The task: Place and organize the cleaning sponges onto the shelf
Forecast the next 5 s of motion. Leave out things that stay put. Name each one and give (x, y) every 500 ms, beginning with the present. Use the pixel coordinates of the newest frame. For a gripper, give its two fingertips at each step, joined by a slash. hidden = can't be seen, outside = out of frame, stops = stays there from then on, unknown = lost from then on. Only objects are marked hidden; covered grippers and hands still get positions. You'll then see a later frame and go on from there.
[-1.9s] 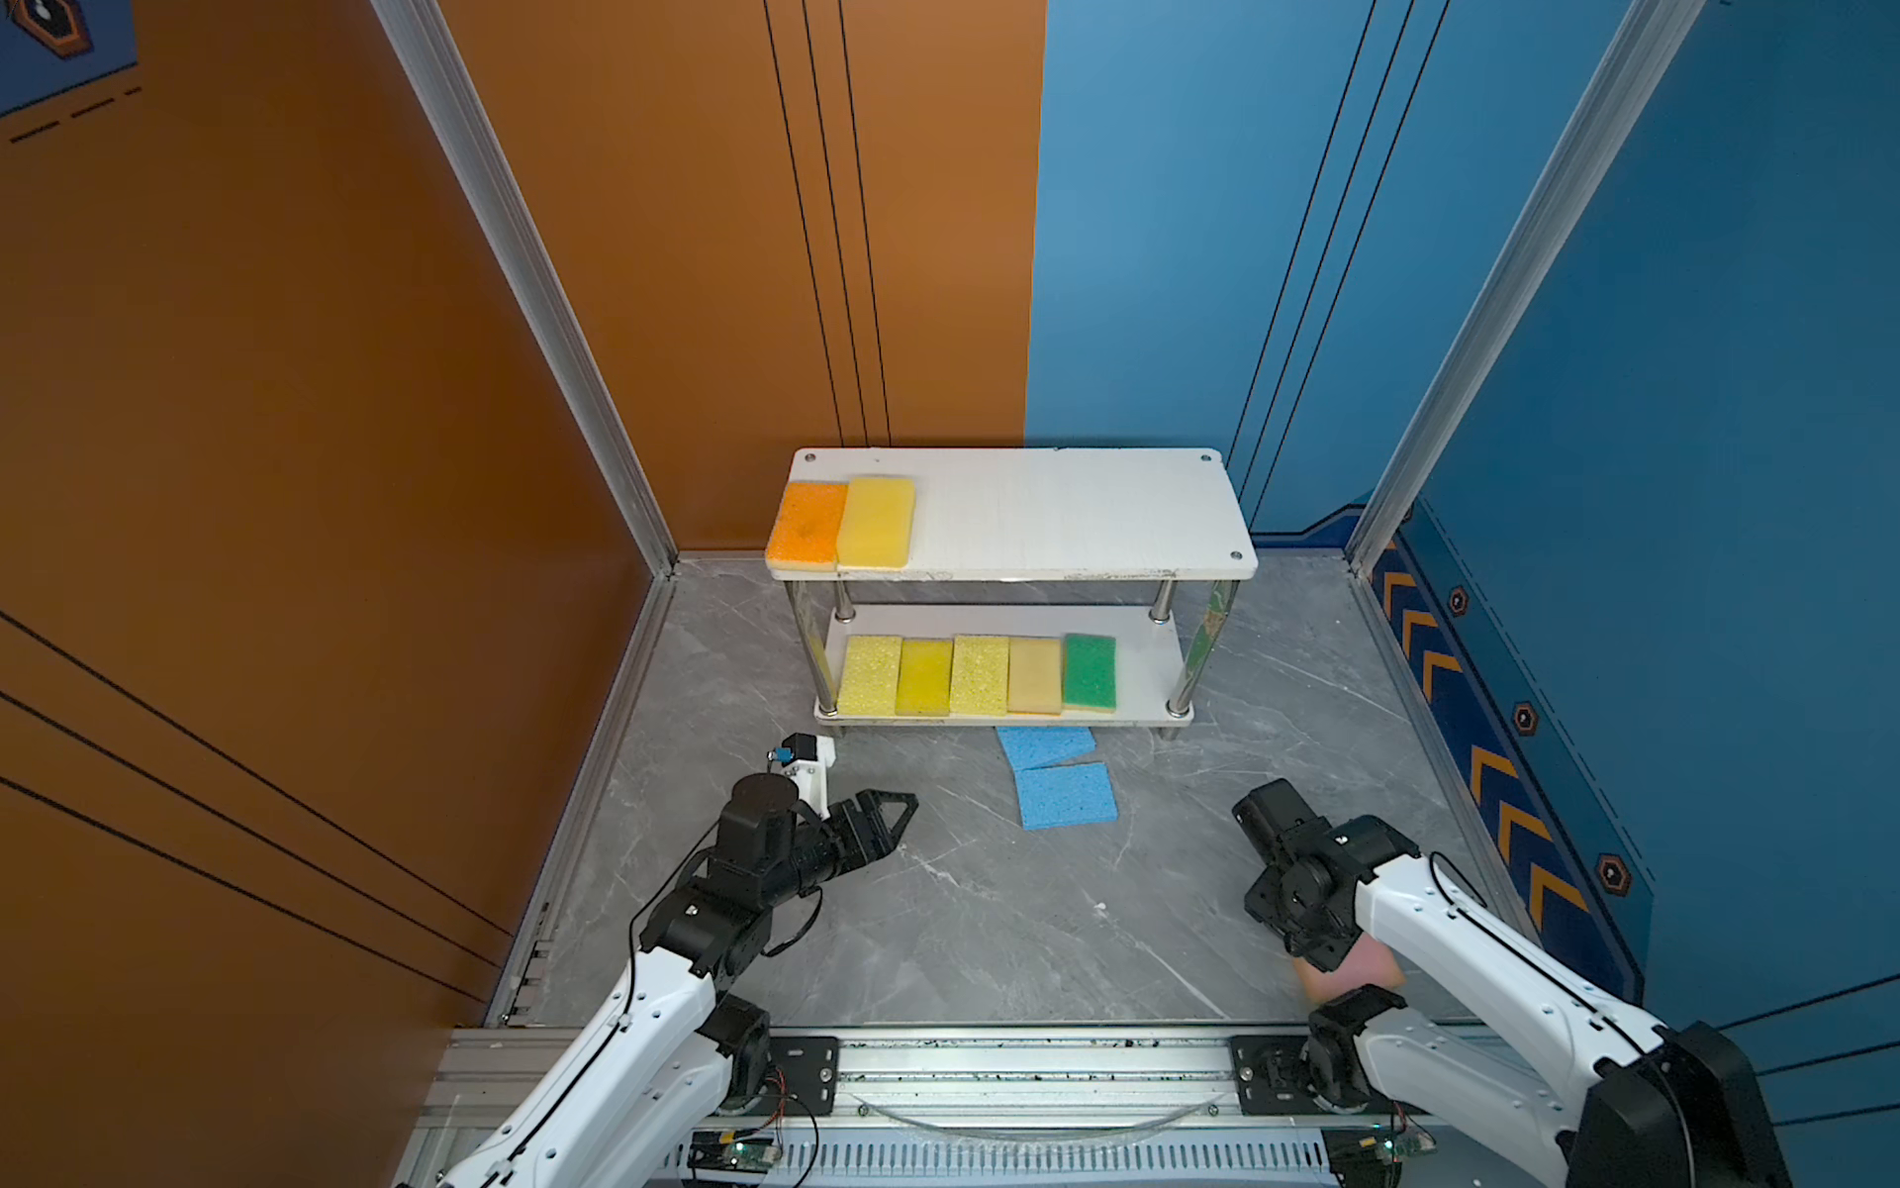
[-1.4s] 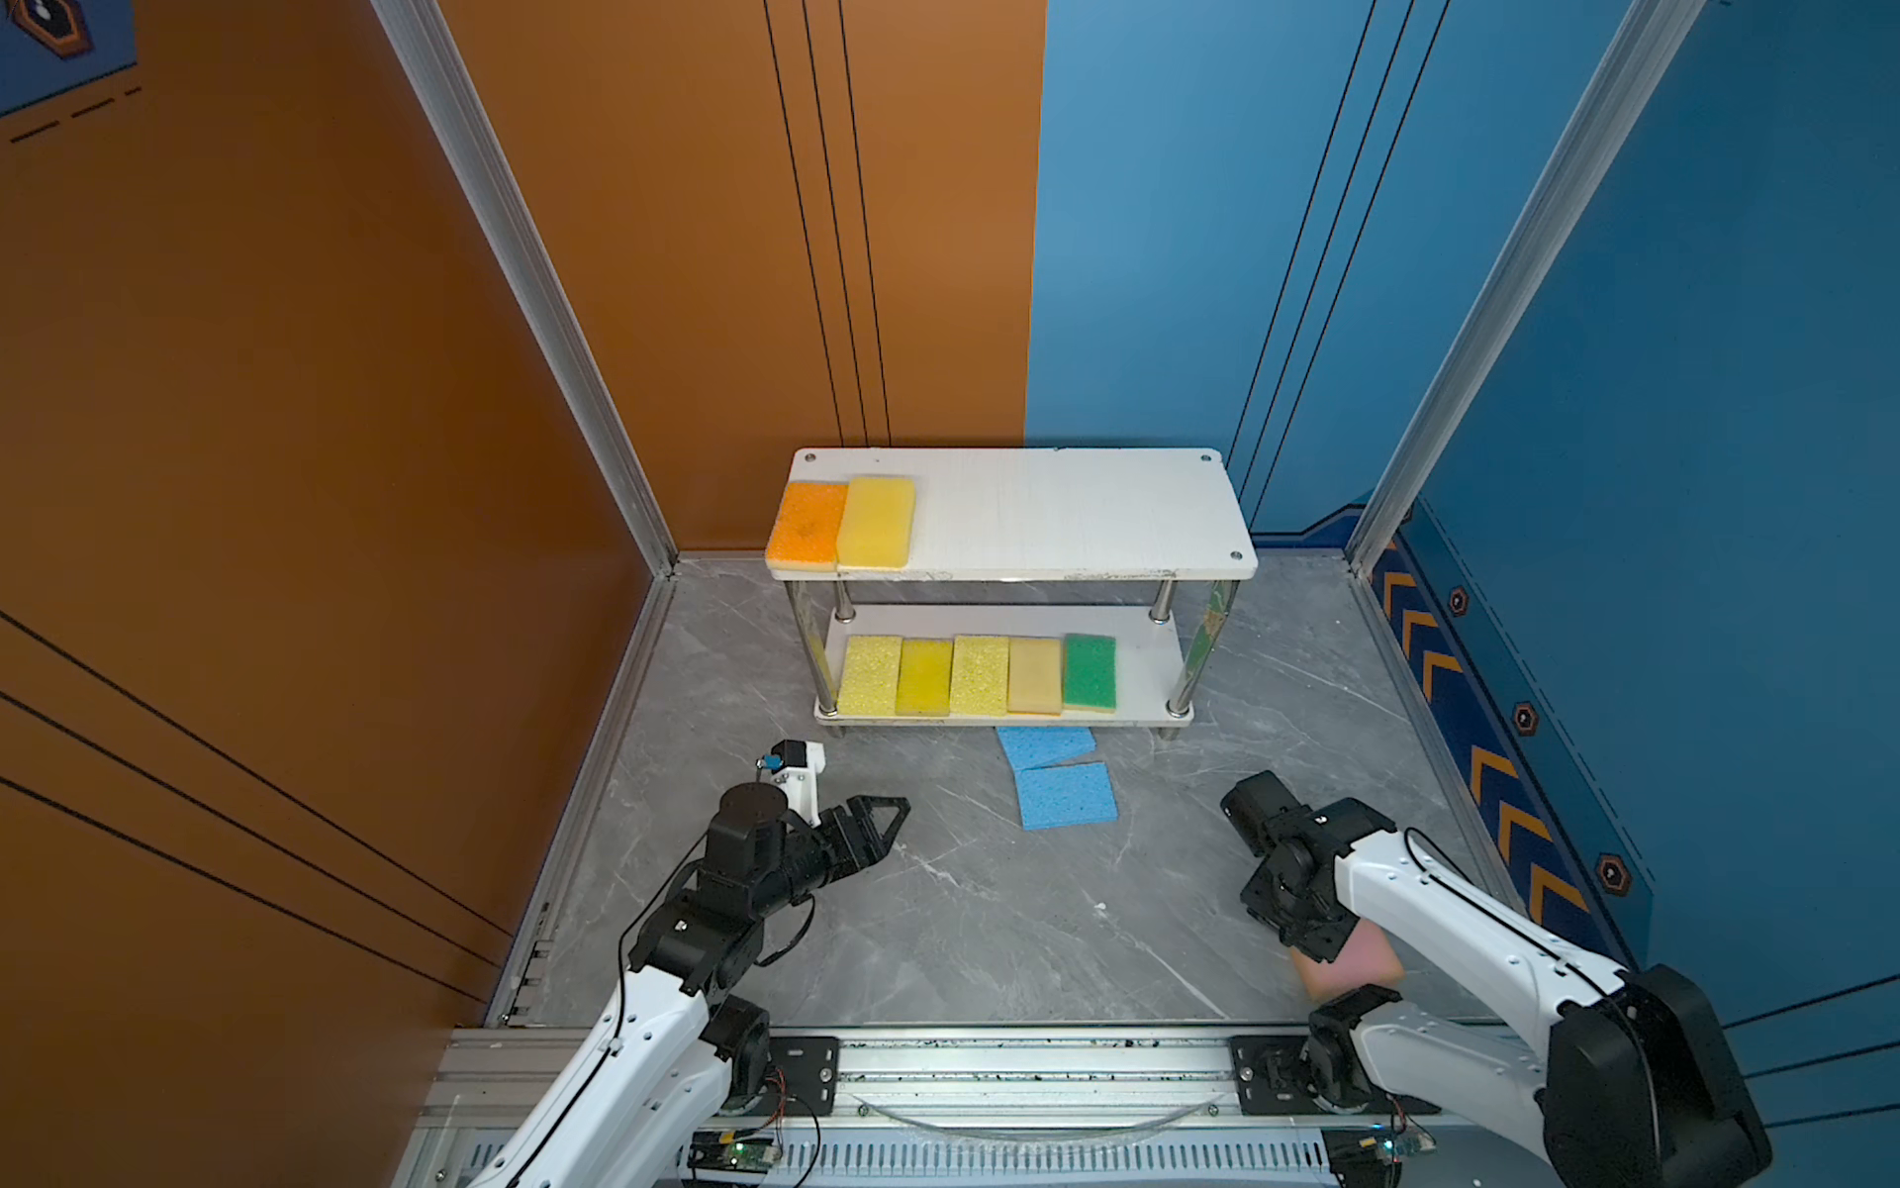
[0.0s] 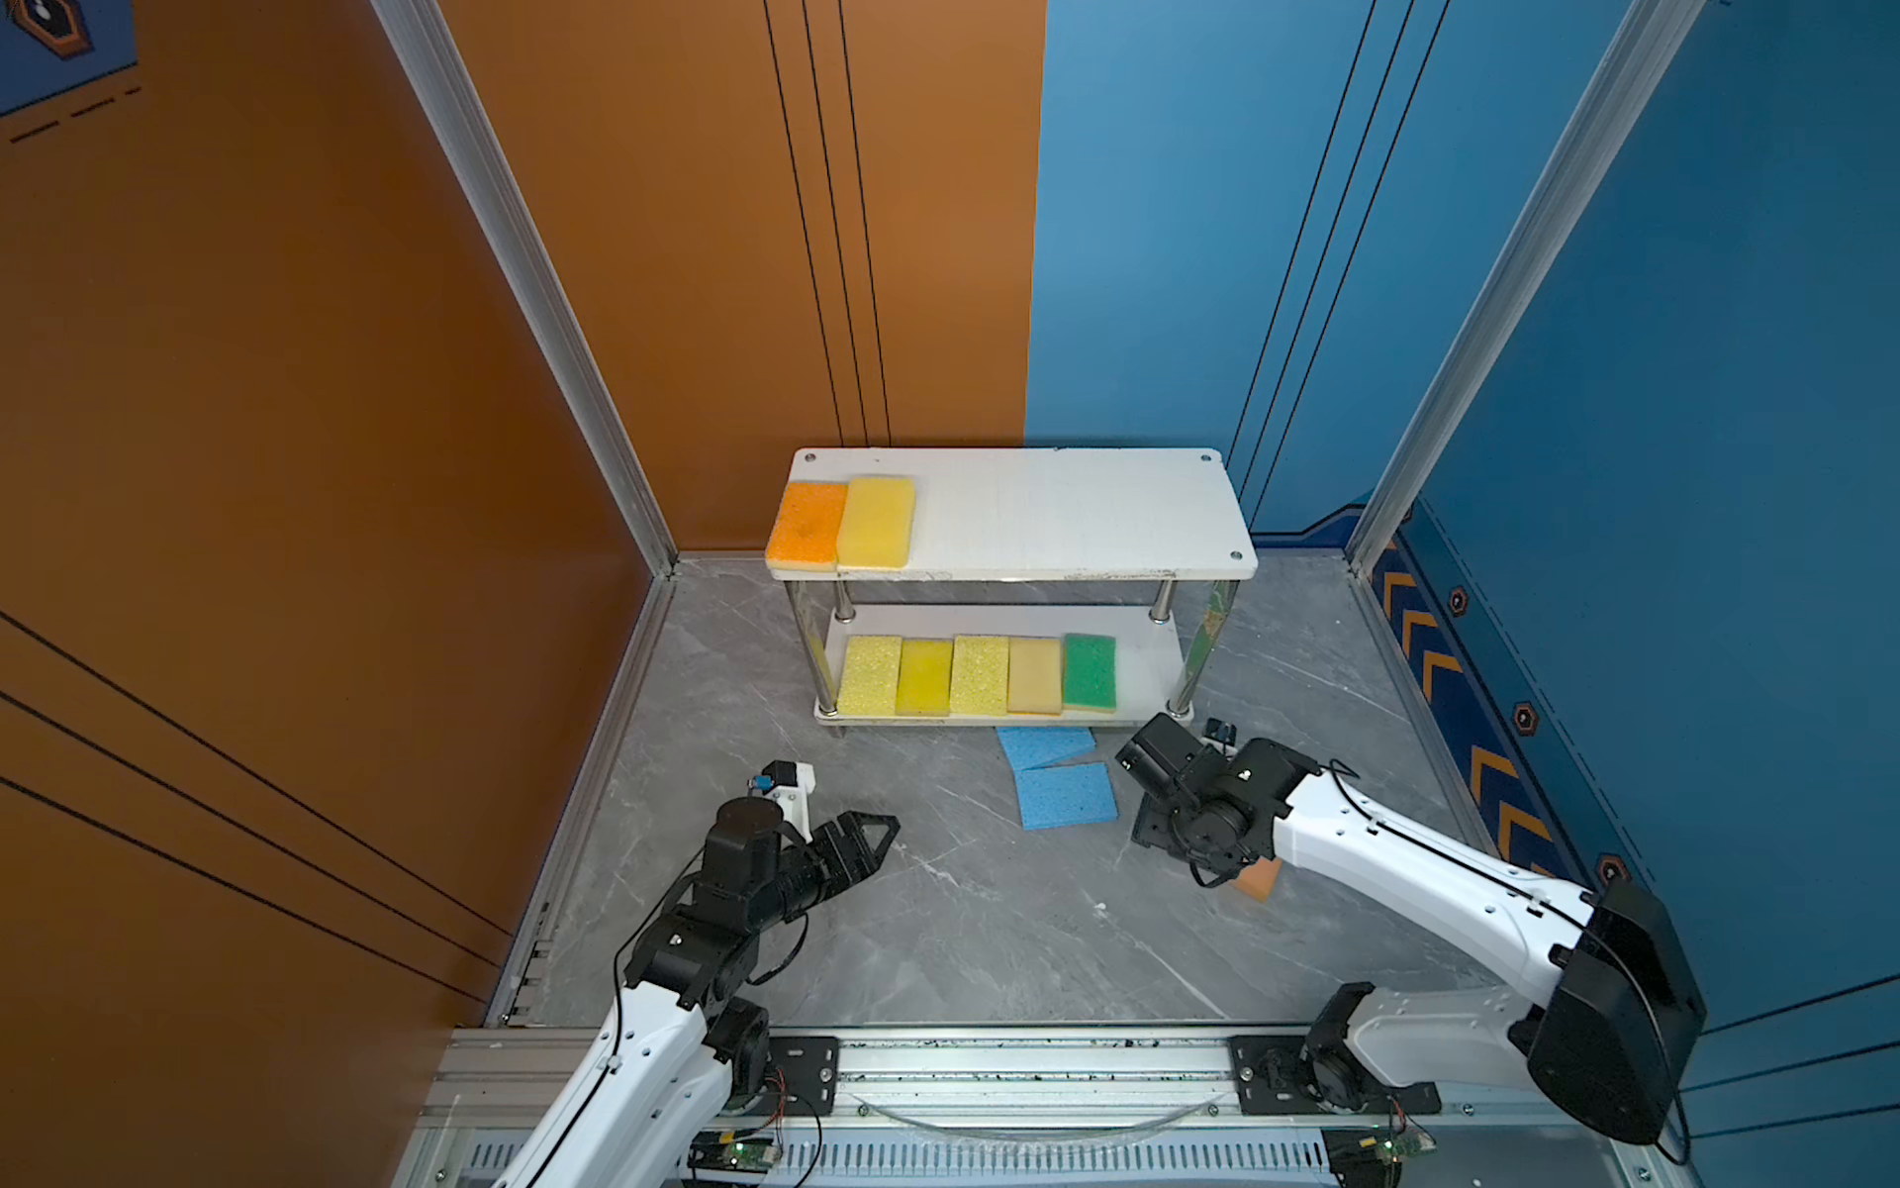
pink sponge: (1250, 858) (1250, 849) (1250, 849) (1195, 830) (1095, 822) (1013, 816) (992, 810) (978, 806) (969, 807) (963, 796) (961, 790)
robot's left gripper: (862, 845)/(897, 824) (875, 831)/(911, 811) (883, 833)/(920, 815) (894, 827)/(935, 808) (918, 810)/(950, 788) (927, 805)/(953, 781) (927, 797)/(951, 774) (934, 796)/(954, 777) (947, 792)/(956, 786) (944, 778)/(949, 774) (943, 774)/(947, 770)
robot's right gripper: (1150, 826)/(1204, 847) (1268, 857)/(1313, 896) (1255, 869)/(1272, 885) (1224, 856)/(1229, 860) (1100, 832)/(1106, 833) (1033, 832)/(1039, 832) (1007, 827)/(1013, 827) (998, 820)/(1004, 820) stops

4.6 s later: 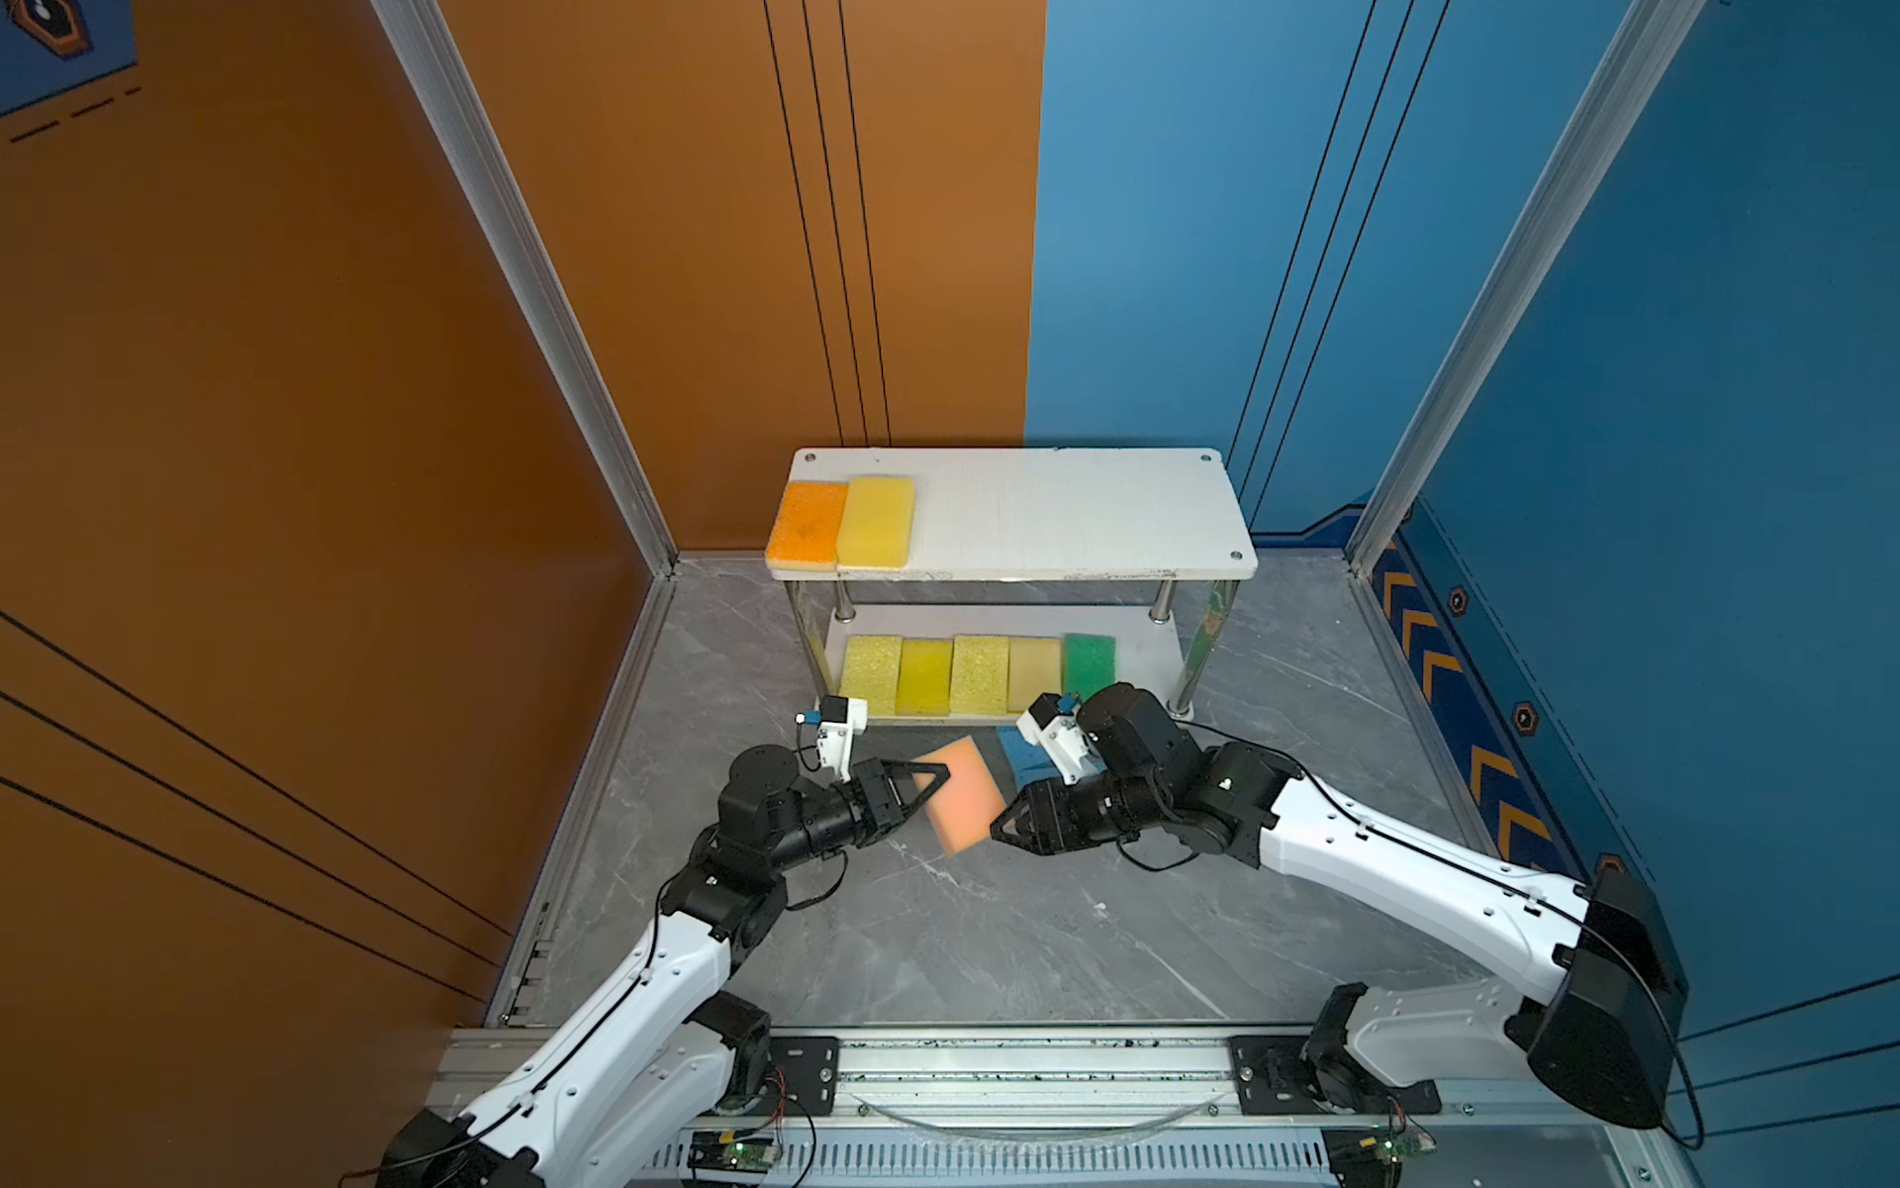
pink sponge: (962, 793) (961, 789) (960, 785) (962, 755) (976, 623) (983, 514) (970, 492) (954, 506) stops
robot's left gripper: (943, 775)/(947, 772) (943, 774)/(947, 770) (943, 775)/(948, 770) (891, 758)/(901, 742) (868, 769)/(887, 747) (862, 803)/(886, 777) (860, 807)/(886, 782) (858, 809)/(884, 784) (858, 811)/(885, 784) (859, 812)/(887, 784) (888, 840)/(919, 812)
robot's right gripper: (993, 832)/(1017, 829) (988, 825)/(1010, 823) (996, 824)/(999, 824) (1000, 798)/(1001, 798) (1007, 703)/(1009, 702) (1007, 554)/(1010, 555) (989, 534)/(992, 536) (966, 532)/(986, 546) (962, 534)/(987, 551) (1071, 647)/(1102, 656) (1101, 793)/(1140, 815)

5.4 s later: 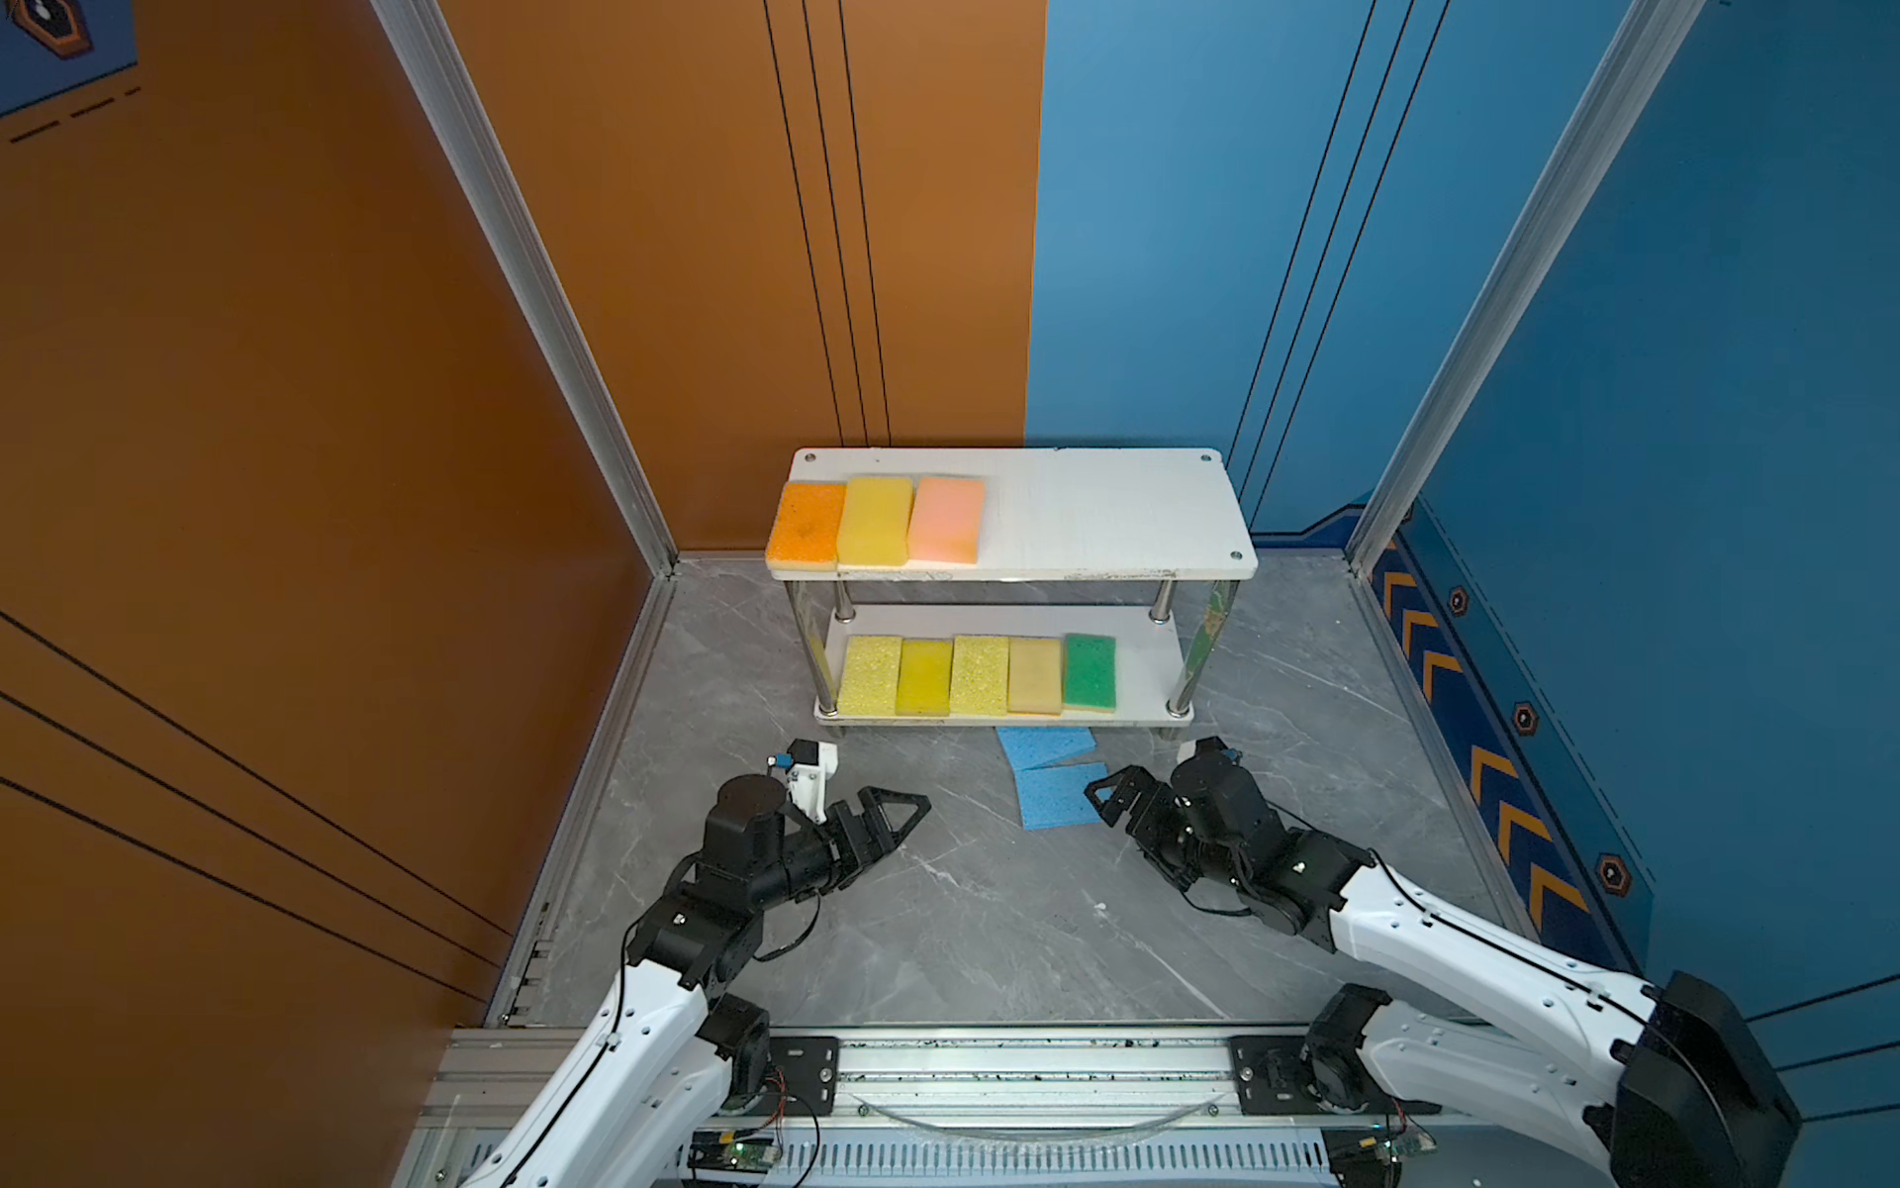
blue sponge: (1066, 796) (1066, 796) (1066, 796) (1066, 796) (1066, 796) (1064, 799) (1066, 825) (1072, 862) stops
robot's left gripper: (893, 833)/(928, 804) (892, 834)/(928, 804) (893, 830)/(929, 801) (958, 836)/(1004, 819) (995, 813)/(1041, 801) (1023, 819)/(1070, 813) (1024, 852)/(1072, 850) (1048, 917)/(1097, 924) (994, 858)/(1044, 859) (992, 854)/(1040, 852) (976, 857)/(1022, 851)
robot's right gripper: (1088, 791)/(1136, 837) (1064, 794)/(1100, 846) (1075, 787)/(1099, 833) (1131, 768)/(1161, 808) (1103, 782)/(1140, 811) (1077, 784)/(1115, 810) (1056, 803)/(1095, 825) (1093, 805)/(1139, 829) (1098, 843)/(1143, 861) (1075, 870)/(1115, 885) (1081, 864)/(1099, 872)

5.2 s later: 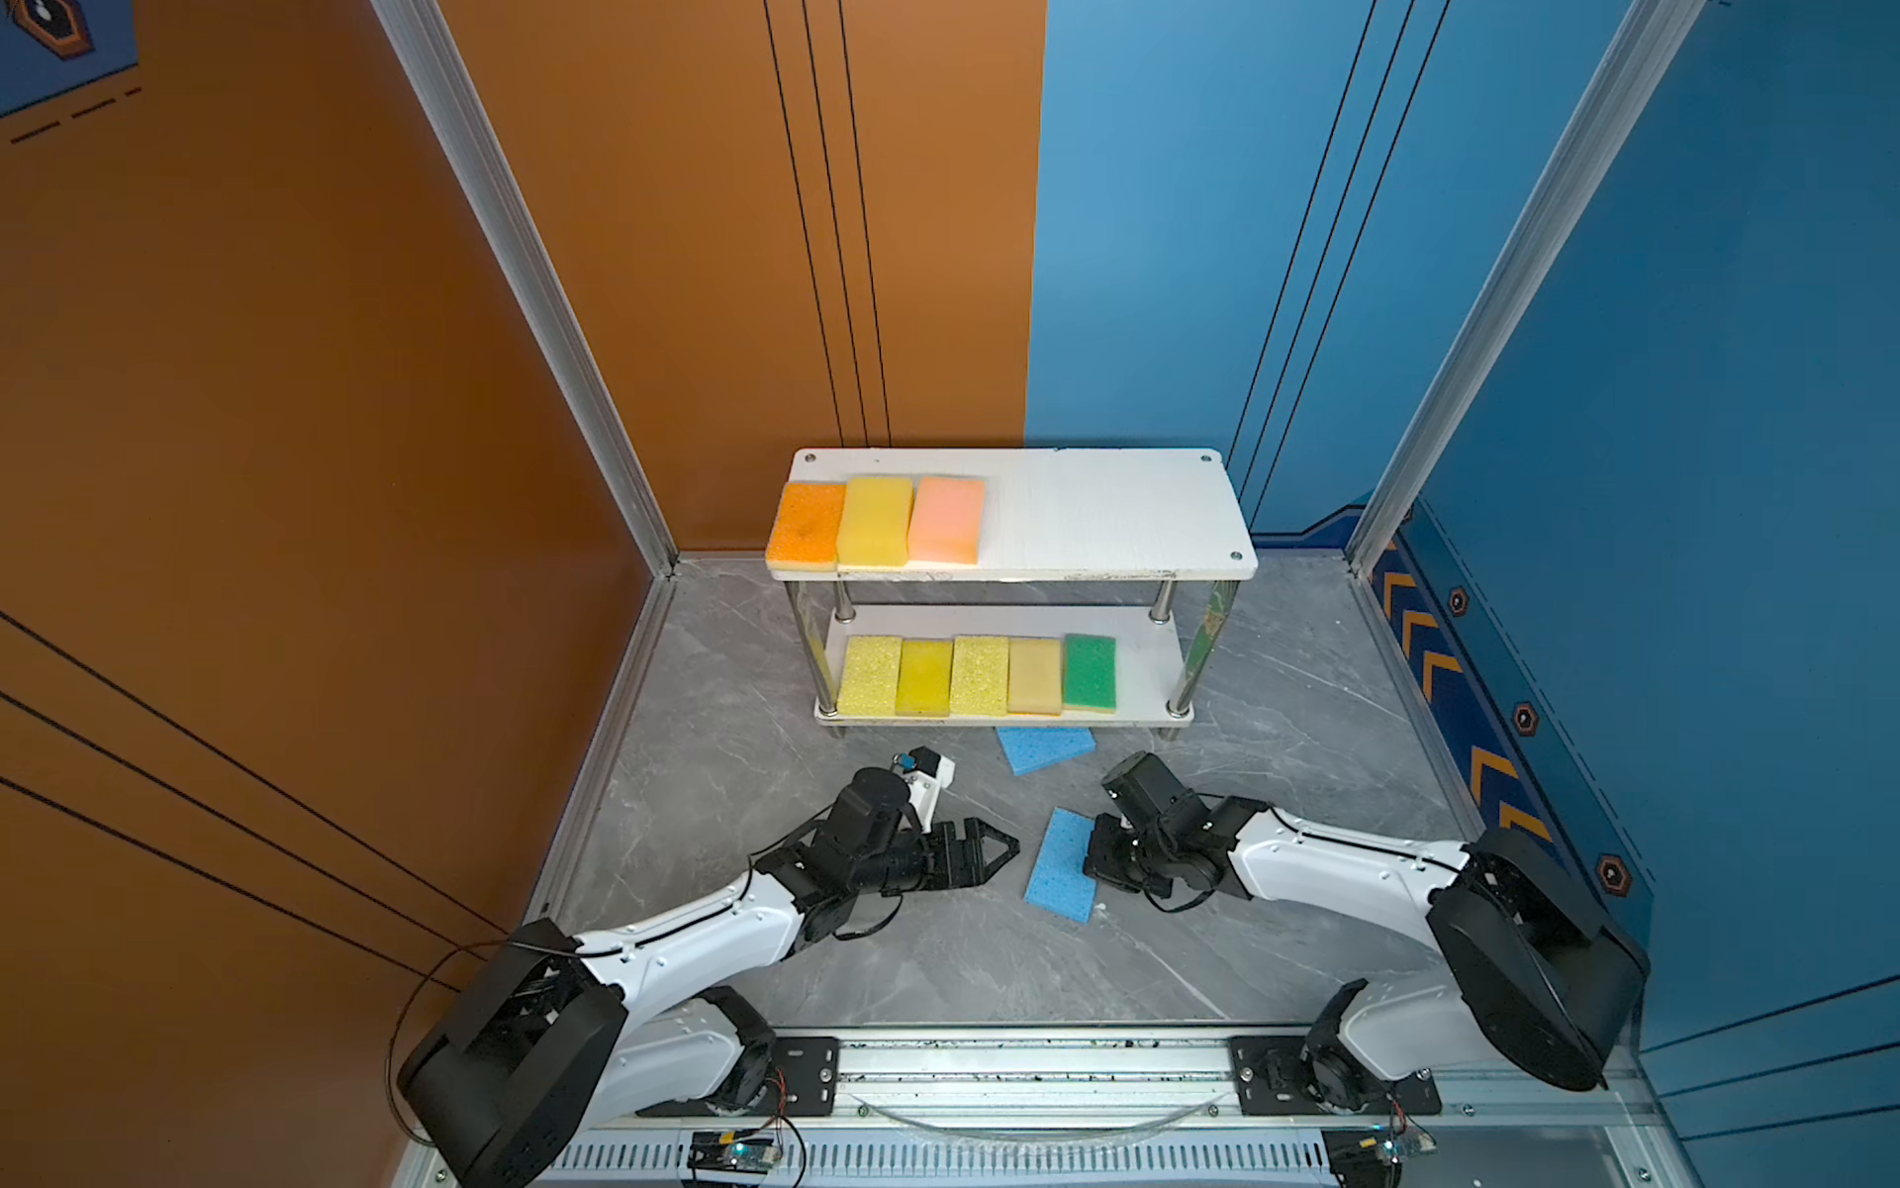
blue sponge: (1066, 864) (1048, 802) (1018, 832) (1006, 817) (1003, 811) (1002, 809) (1012, 765) (1040, 620) (1045, 505) (1024, 520) (1024, 520)
robot's left gripper: (971, 852)/(1017, 846) (976, 839)/(1013, 830) (998, 819)/(1009, 816) (994, 803)/(996, 802) (992, 798)/(993, 798) (988, 794)/(989, 793) (964, 782)/(981, 770) (883, 763)/(913, 753) (867, 788)/(901, 770) stops
robot's right gripper: (1089, 864)/(1091, 865) (1069, 800)/(1070, 801) (1037, 823)/(1038, 823) (1039, 827)/(1053, 828) (1027, 837)/(1041, 838) (1024, 845)/(1037, 845) (1039, 838)/(1040, 838) (1076, 638)/(1077, 638) (1054, 549)/(1056, 550) (1038, 539)/(1075, 549) (1133, 666)/(1176, 669)

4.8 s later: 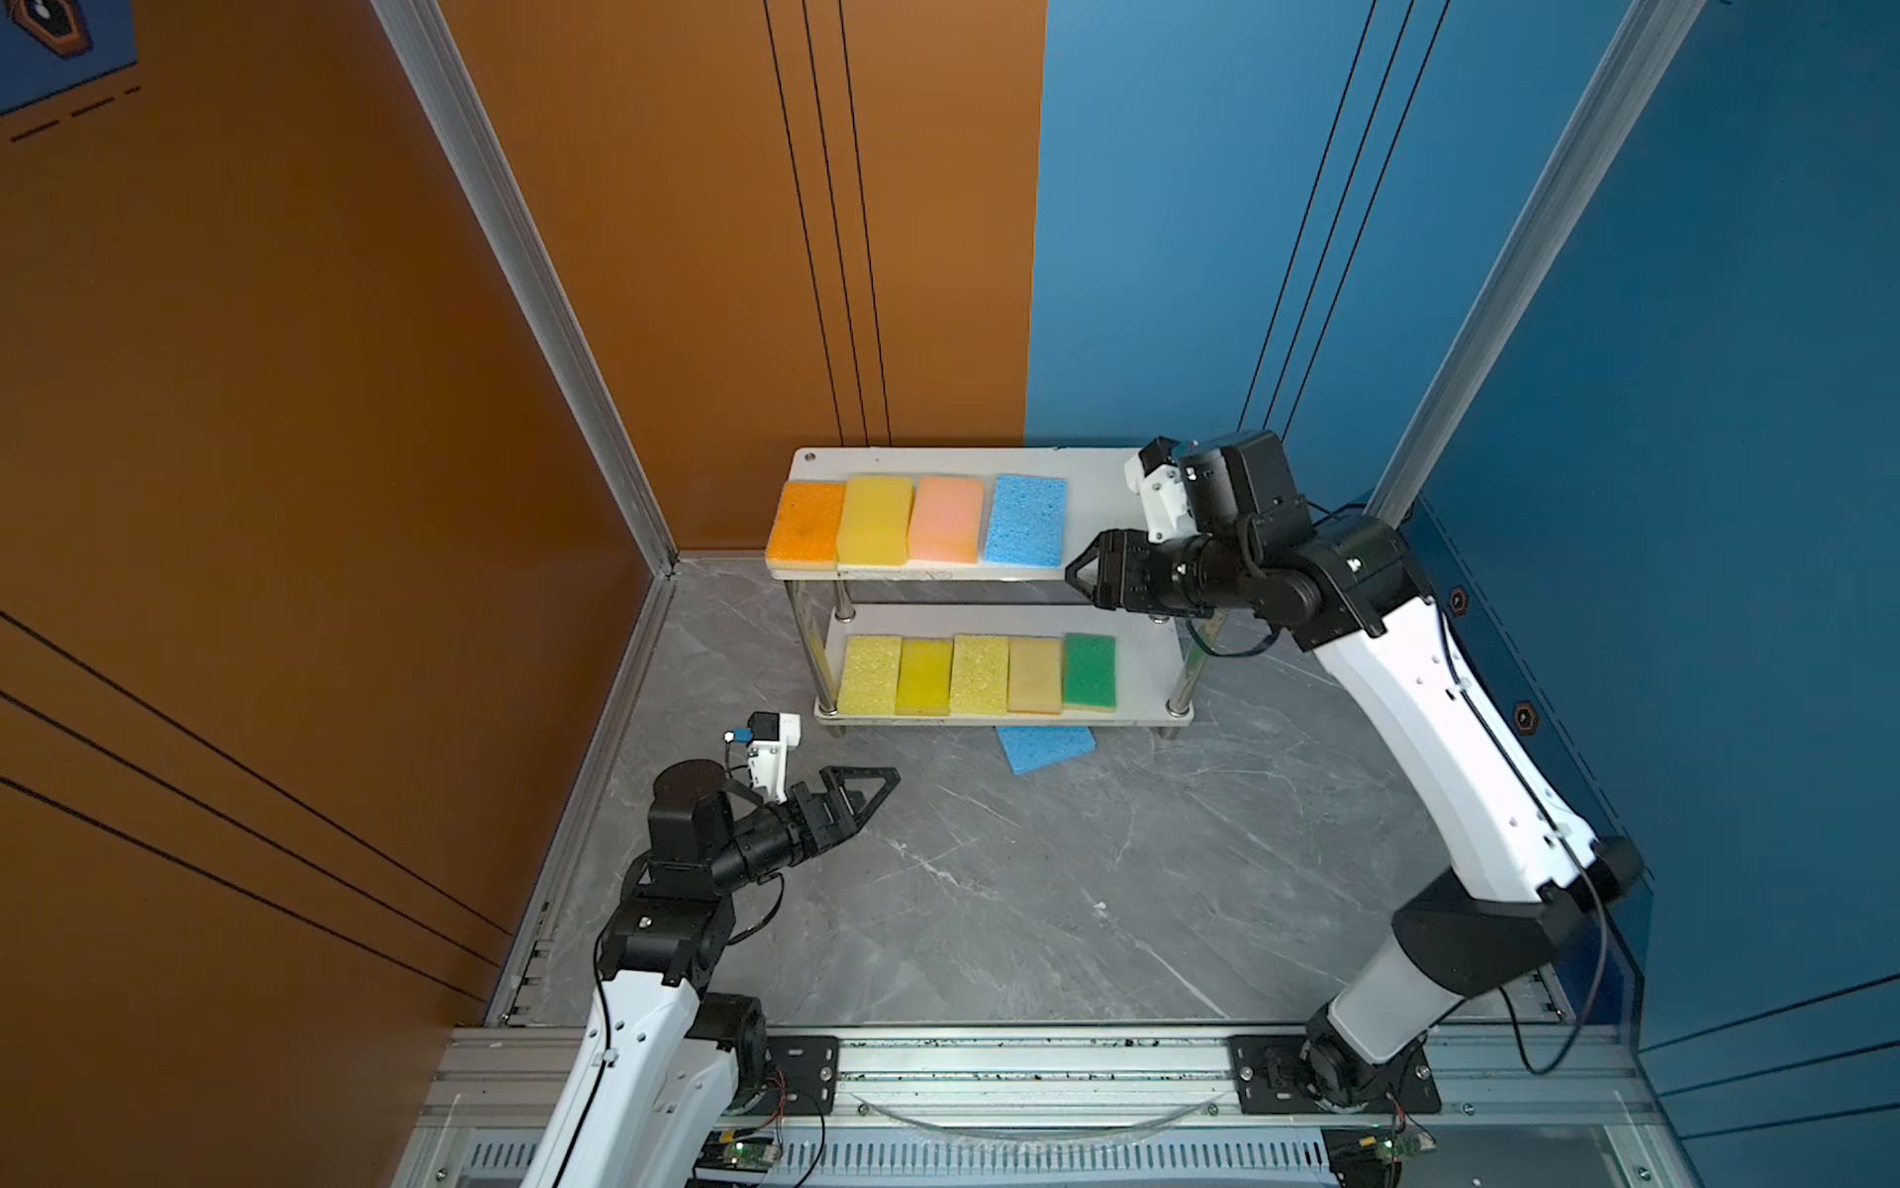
blue sponge: (1045, 742) (1045, 742) (1045, 742) (1045, 742) (1043, 754) (1038, 782) (1078, 716) (1149, 588) (1107, 523) stops
robot's left gripper: (864, 797)/(896, 776) (903, 814)/(942, 793) (899, 806)/(941, 788) (872, 803)/(911, 780) (858, 799)/(892, 772) (847, 792)/(878, 764) (889, 811)/(920, 792) (886, 811)/(915, 790) (876, 812)/(906, 784) stops
robot's right gripper: (1068, 575)/(1110, 580) (1130, 782)/(1164, 799) (1038, 769)/(1057, 782) (1017, 760)/(1039, 780) (1018, 744)/(1037, 764) (1035, 787)/(1036, 788) (1055, 832)/(1056, 832) (1164, 640)/(1165, 640) (1131, 556)/(1136, 556) (1137, 532)/(1179, 541) (1108, 503)/(1146, 518)

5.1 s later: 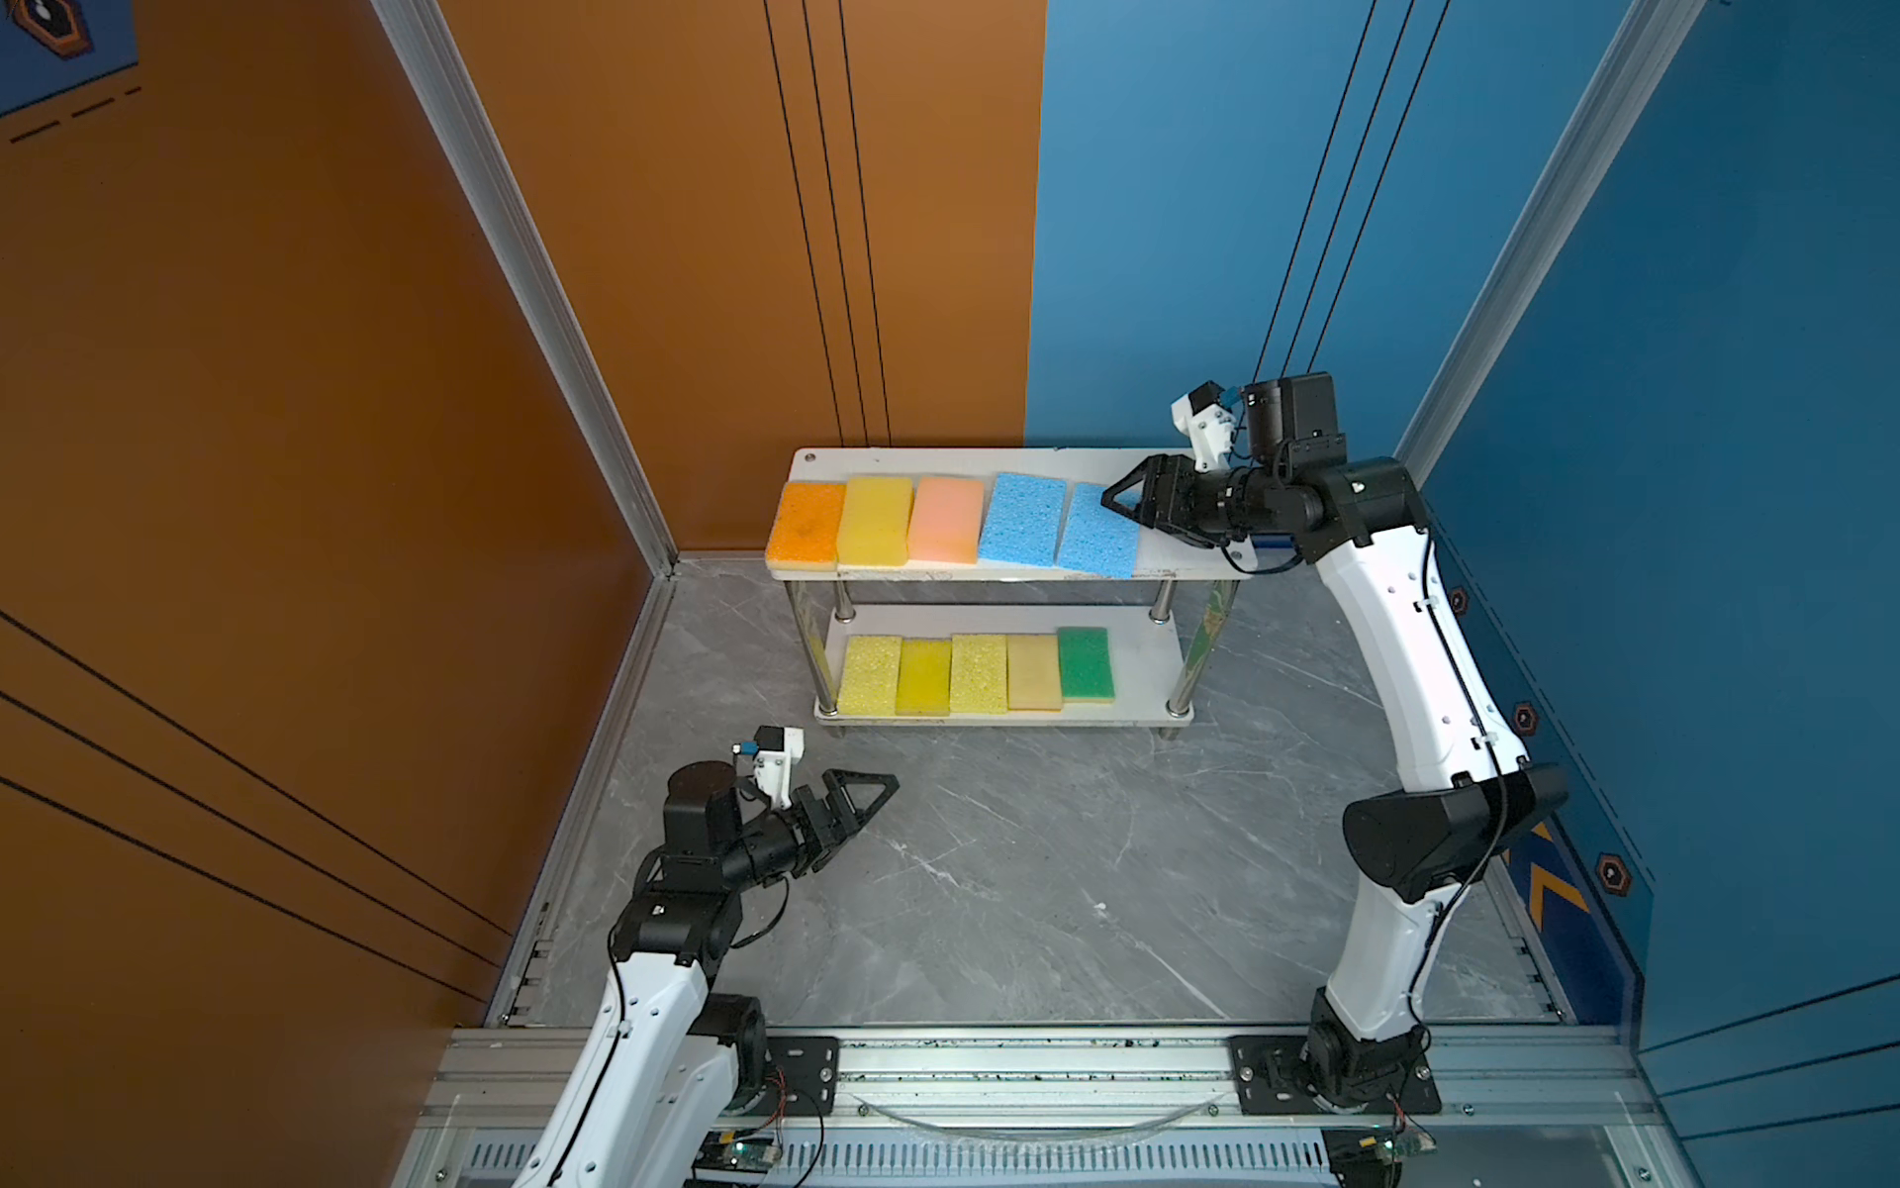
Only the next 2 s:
robot's left gripper: (866, 813)/(895, 783) (859, 805)/(888, 774) (787, 766)/(834, 730) (718, 737)/(788, 709) (723, 728)/(794, 714)
robot's right gripper: (1105, 499)/(1141, 514) (1101, 487)/(1137, 503) (1273, 575)/(1325, 597) (1242, 716)/(1298, 726) (1224, 735)/(1281, 737)

